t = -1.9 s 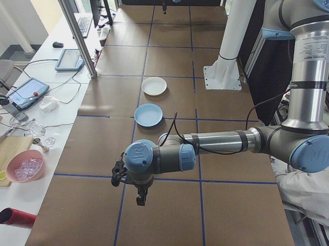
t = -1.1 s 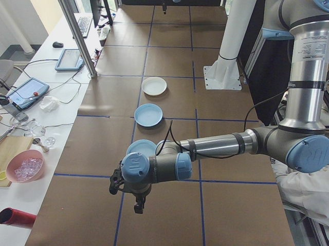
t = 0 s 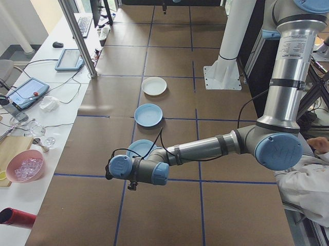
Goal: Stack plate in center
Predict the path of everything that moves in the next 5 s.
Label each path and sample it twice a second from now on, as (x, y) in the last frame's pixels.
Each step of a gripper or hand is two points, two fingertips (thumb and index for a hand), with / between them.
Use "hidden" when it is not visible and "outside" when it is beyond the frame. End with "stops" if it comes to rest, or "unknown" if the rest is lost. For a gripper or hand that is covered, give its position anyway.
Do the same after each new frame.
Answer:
light blue plate: (142, 152) (142, 152) (142, 152) (142, 152) (142, 151) (143, 146) (145, 132) (147, 119) (148, 113) stops
left gripper: (132, 190)/(133, 188) (133, 187)/(135, 176) (134, 184)/(137, 164) (135, 181)/(138, 156) (135, 179)/(138, 156) (135, 171)/(138, 152) (137, 155)/(140, 139) (139, 138)/(141, 127) (140, 131)/(142, 121) (141, 129)/(143, 119) (141, 128)/(143, 118)
hand on the right: (312, 143)/(307, 140) (302, 142)/(297, 140) (292, 140)/(287, 140) (285, 139)/(280, 139) (286, 138)/(282, 138) (286, 137)/(282, 138) (285, 137)/(281, 139) (285, 138)/(280, 140) (285, 138)/(280, 140) stops

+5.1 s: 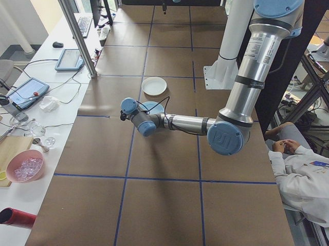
left gripper: (141, 128)/(143, 117) (141, 128)/(143, 117) (141, 128)/(143, 117) (141, 128)/(143, 116) (139, 127)/(142, 114) (143, 113)/(145, 101) (147, 98)/(149, 87) (150, 97)/(151, 87) (152, 97)/(153, 87) stops

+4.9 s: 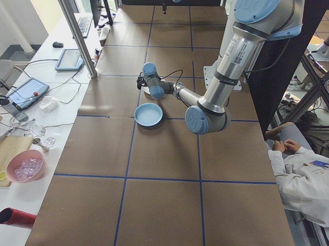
white plate: (154, 86) (154, 85) (152, 93) (150, 103) (149, 110) (148, 112) stops
left gripper: (153, 97)/(154, 88) (151, 95)/(153, 86) (148, 105)/(150, 95) (145, 115)/(147, 105) (142, 124)/(144, 113) (140, 125)/(142, 114) (139, 126)/(141, 115) (136, 131)/(139, 119) (130, 149)/(132, 140) (124, 167)/(125, 161) (120, 182)/(121, 178)

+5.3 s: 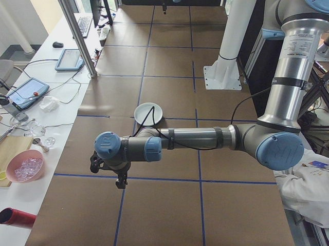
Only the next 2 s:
left gripper: (121, 189)/(121, 186) (129, 190)/(129, 187) (128, 192)/(129, 189) (124, 193)/(125, 190) (122, 193)/(122, 190)
hand on the right: outside outside (308, 126)/(305, 123) (314, 131)/(312, 129) (324, 141)/(323, 139)

